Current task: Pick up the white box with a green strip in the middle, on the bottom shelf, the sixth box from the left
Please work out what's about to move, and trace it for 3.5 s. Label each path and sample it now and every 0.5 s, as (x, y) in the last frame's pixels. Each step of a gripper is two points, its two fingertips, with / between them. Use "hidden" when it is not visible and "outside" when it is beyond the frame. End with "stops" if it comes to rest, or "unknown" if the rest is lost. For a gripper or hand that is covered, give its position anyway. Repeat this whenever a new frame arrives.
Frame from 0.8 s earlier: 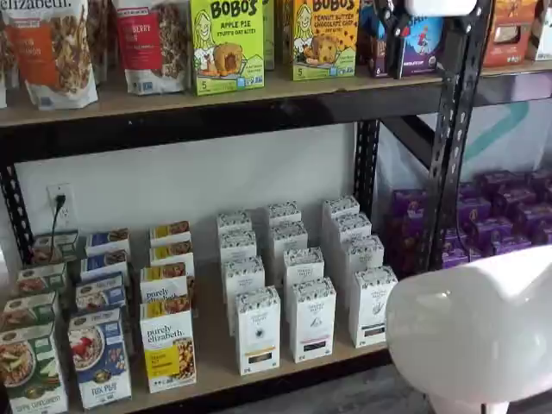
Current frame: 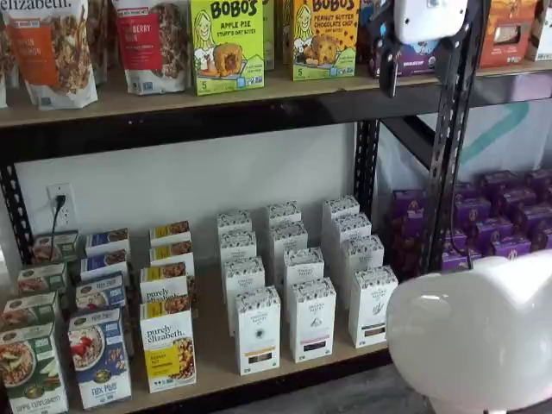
gripper: (389, 89)/(439, 79) (368, 142)/(412, 136) (353, 199)/(393, 192) (346, 253)/(384, 244) (334, 284)/(369, 274) (333, 300)/(367, 290) (340, 305)/(371, 295) (348, 296)/(377, 288)

